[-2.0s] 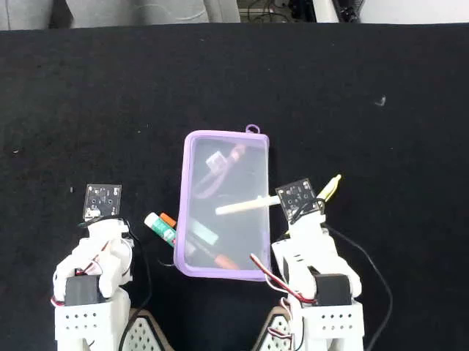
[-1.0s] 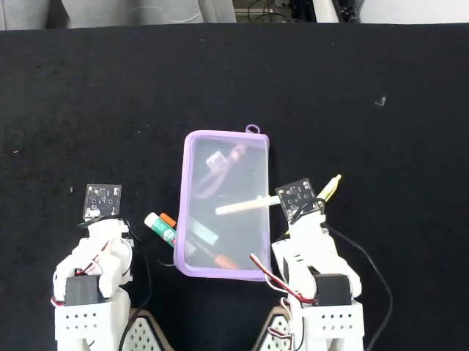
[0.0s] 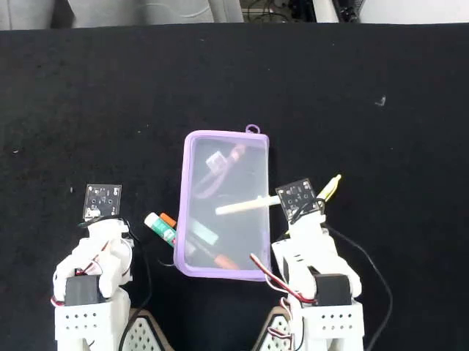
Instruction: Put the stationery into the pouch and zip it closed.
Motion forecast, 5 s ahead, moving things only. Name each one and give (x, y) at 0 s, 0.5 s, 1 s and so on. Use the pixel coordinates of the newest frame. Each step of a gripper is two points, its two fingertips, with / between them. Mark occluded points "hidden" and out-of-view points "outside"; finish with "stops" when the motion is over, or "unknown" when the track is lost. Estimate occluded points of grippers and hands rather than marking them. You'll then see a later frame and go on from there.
translucent purple zip pouch: (224, 205) (224, 205) (224, 205) (224, 205) (227, 206) (235, 210) (243, 214) (258, 214) (283, 207) (307, 200) (321, 195)
yellow pen: (314, 205) (314, 205) (314, 205) (314, 205) (313, 206) (311, 209) (309, 212) (308, 214) hidden hidden hidden
right gripper: (291, 214)/(298, 211) (285, 191)/(310, 181) (261, 171)/(293, 157) (212, 157)/(234, 143) (198, 145)/(213, 133) (236, 138)/(247, 129) (273, 130)/(282, 126) (293, 131)/(300, 129) (285, 146)/(291, 141) (277, 160)/(282, 154) (270, 171)/(274, 163)

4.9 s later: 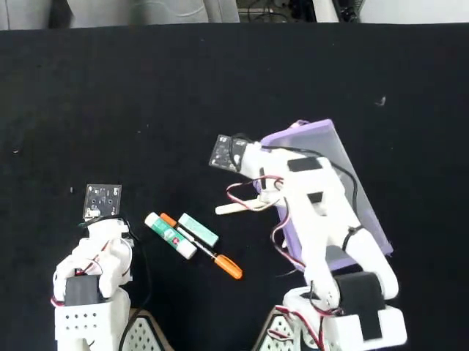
translucent purple zip pouch: (322, 196) (317, 189) (320, 189) (319, 189) (319, 189) (320, 185) (322, 182) (325, 184) (316, 173) (306, 162) (297, 151)
right gripper: (272, 170)/(276, 163) (264, 177)/(269, 163) (258, 175)/(270, 153) (238, 162)/(257, 141) (244, 145)/(268, 137) (256, 141)/(274, 137) (253, 145)/(265, 140) (255, 145)/(264, 141) (253, 120)/(261, 116) (251, 95)/(259, 91) (249, 69)/(256, 67)

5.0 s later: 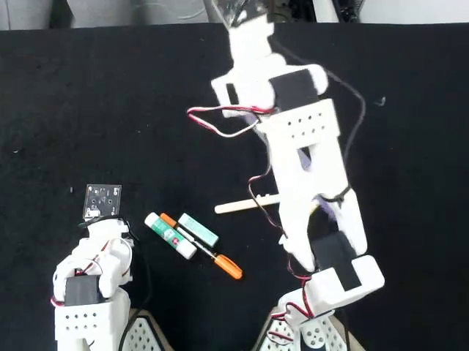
translucent purple zip pouch: (297, 151) (280, 204) (277, 215) (277, 215) (276, 215) (277, 213) (277, 212) (278, 212) (280, 213) (276, 202) (243, 165)
right gripper: (249, 69)/(256, 67) (188, 35)/(211, 28) (176, 64)/(197, 53) (175, 110)/(190, 95) (175, 156)/(182, 136) (161, 185)/(165, 163) (153, 203)/(153, 183) (153, 207)/(151, 193) (154, 190)/(153, 182) (156, 130)/(157, 122) (156, 91)/(160, 85)

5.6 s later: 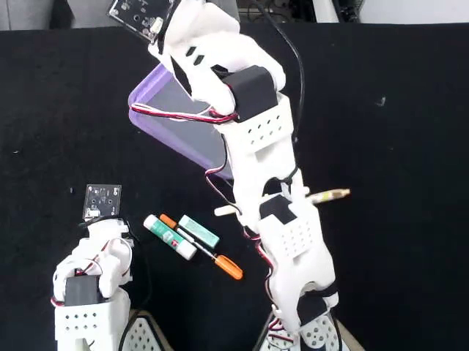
translucent purple zip pouch: (204, 121) (192, 132) (185, 142) (199, 153) (213, 163) (237, 156) (274, 121) (311, 86) (254, 111) (258, 140) (271, 156)
right gripper: (157, 45)/(163, 40) (124, 58)/(131, 52) (103, 72)/(111, 66) (131, 89)/(139, 82) (158, 107)/(168, 99) (198, 99)/(207, 92) (254, 54)/(265, 48) (311, 9)/(322, 5) (222, 46)/(232, 41) (210, 120)/(221, 113) (216, 167)/(226, 158)

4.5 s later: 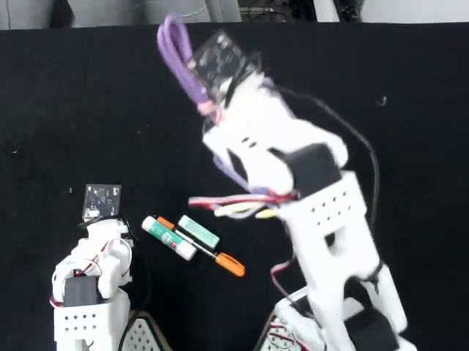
translucent purple zip pouch: (258, 140) (271, 156) (275, 165) (273, 165) (271, 164) (270, 164) (270, 164) (270, 164) (266, 159) stops
left gripper: (105, 221)/(112, 221) (105, 221)/(112, 221) (105, 221)/(112, 221) (134, 219)/(140, 221) (154, 204)/(161, 208) (160, 196)/(206, 211) (161, 192)/(216, 211) (180, 195)/(226, 228) (171, 180)/(218, 210) (181, 179)/(221, 207) (191, 178)/(224, 205)
right gripper: (210, 120)/(221, 113) (216, 167)/(226, 158) (215, 192)/(224, 182) (214, 191)/(223, 181) (212, 190)/(222, 180) (211, 189)/(220, 179) (210, 189)/(220, 179) (210, 189)/(220, 179) (210, 191)/(220, 181) (215, 190)/(225, 181) (220, 188)/(230, 180)

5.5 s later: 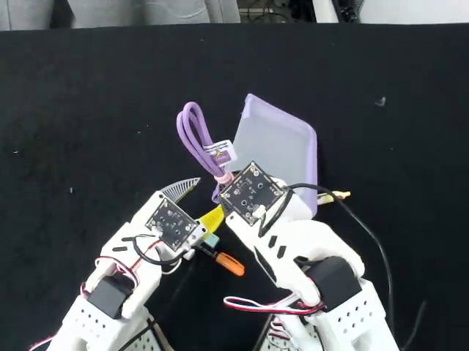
left gripper: (201, 178)/(226, 203) (201, 178)/(227, 203) (193, 182)/(226, 214) (185, 173)/(222, 203) (184, 173)/(222, 203) (186, 173)/(222, 202) (187, 174)/(223, 202) (189, 174)/(223, 202) (190, 176)/(227, 204) (191, 177)/(230, 206) (192, 178)/(232, 207)

